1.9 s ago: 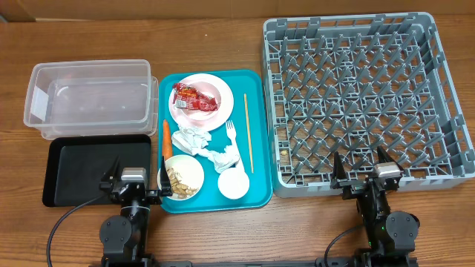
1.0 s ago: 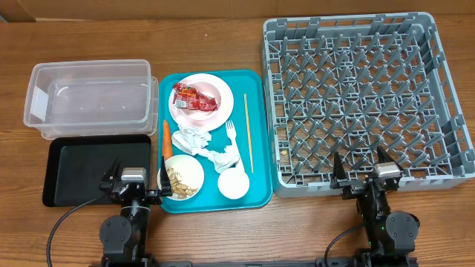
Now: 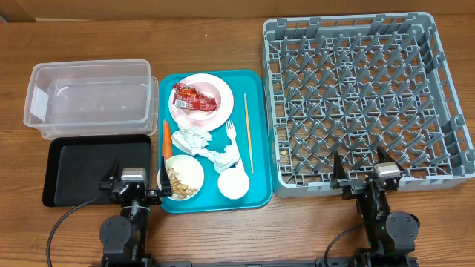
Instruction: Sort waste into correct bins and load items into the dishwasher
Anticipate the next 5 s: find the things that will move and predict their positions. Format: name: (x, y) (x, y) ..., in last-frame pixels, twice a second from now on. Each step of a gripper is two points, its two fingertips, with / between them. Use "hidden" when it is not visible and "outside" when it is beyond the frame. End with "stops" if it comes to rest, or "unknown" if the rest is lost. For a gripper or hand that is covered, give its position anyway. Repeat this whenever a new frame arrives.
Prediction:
robot's left gripper: (120, 158)/(161, 157) (120, 158)/(161, 157) (120, 158)/(161, 157) (120, 158)/(161, 157) (126, 158)/(165, 157) (145, 156)/(181, 164) (140, 149)/(178, 156) (136, 104)/(176, 98) (157, 110)/(183, 100) (196, 123)/(202, 122) (203, 121)/(209, 120)

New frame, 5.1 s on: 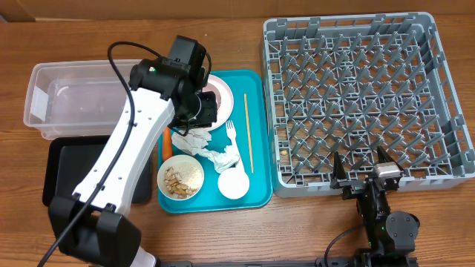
large crumpled white napkin: (191, 139) (191, 139) (191, 139) (191, 139) (191, 139) (191, 139) (191, 139) (192, 141) (192, 136) (182, 108) (150, 92)
small crumpled white napkin: (221, 157) (221, 157) (221, 157) (221, 157) (221, 157) (221, 157) (221, 157) (221, 157) (219, 156) (216, 151) (215, 148)
robot's left gripper: (202, 122)/(209, 121) (199, 134)/(204, 133) (180, 135)/(195, 131) (179, 134)/(195, 129) (181, 138)/(195, 133) (180, 140)/(197, 134) (181, 140)/(198, 133) (190, 143)/(197, 141) (191, 143)/(191, 143) (181, 110)/(182, 109) (136, 99)/(136, 99)

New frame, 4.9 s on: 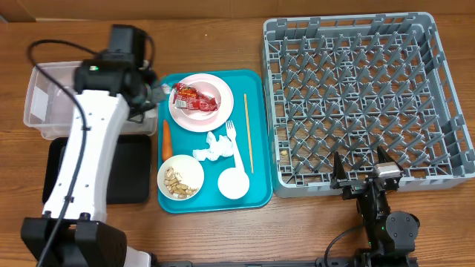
large crumpled white napkin: (154, 94) (134, 85) (111, 70) hidden (100, 90) (96, 100) (100, 106) (102, 111) (100, 115) stops
robot's left gripper: (144, 101)/(144, 101) (127, 91)/(127, 91) (106, 81)/(106, 81) (89, 99)/(89, 99) (100, 95)/(100, 95) (85, 104)/(85, 104) (96, 108)/(98, 106) (94, 115)/(106, 98) (93, 114)/(105, 97) (109, 89)/(123, 69) (166, 67)/(192, 48)

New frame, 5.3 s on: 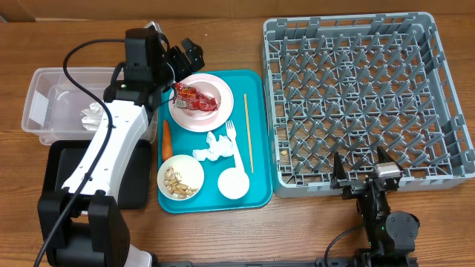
red snack wrapper: (194, 99) (194, 99) (195, 99) (195, 100) (197, 100) (200, 100) (202, 98) (196, 93) (164, 94) (125, 113) (122, 112)
robot's left gripper: (172, 69)/(199, 50) (174, 85)/(199, 64) (175, 83)/(199, 62) (171, 91)/(195, 69) (175, 93)/(197, 74) (184, 84)/(192, 77) (189, 78)/(190, 78) (187, 70)/(187, 70) (145, 74)/(145, 74) (97, 100)/(97, 100) (93, 100)/(93, 100)

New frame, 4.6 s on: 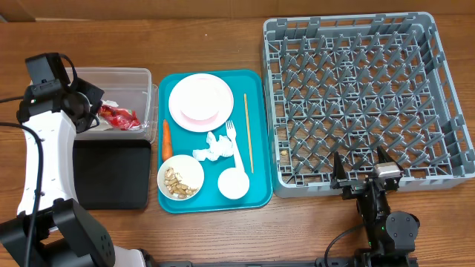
red snack wrapper: (118, 116) (122, 111) (125, 107) (127, 105) (128, 105) (127, 110) stops
robot's left gripper: (93, 104)/(93, 104) (98, 99)/(98, 99) (107, 100)/(110, 92) (108, 107)/(120, 80) (115, 106)/(132, 77) (112, 104)/(130, 75) (108, 91)/(126, 61) (157, 79)/(173, 56) (213, 112)/(242, 100) (211, 136)/(244, 130) (205, 136)/(234, 131)

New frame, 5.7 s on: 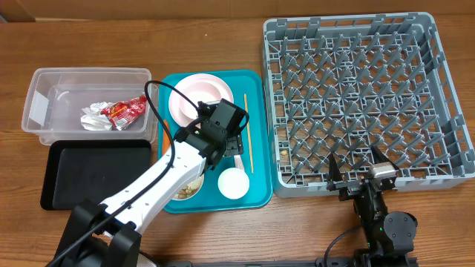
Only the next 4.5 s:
robot's left gripper: (205, 143)/(232, 138) (210, 150)/(232, 146) (212, 152)/(233, 147) (211, 152)/(235, 146) (213, 151)/(233, 147) (215, 151)/(231, 147) (219, 150)/(227, 148) (223, 150)/(223, 150) (218, 125)/(219, 125) (147, 104)/(147, 104)

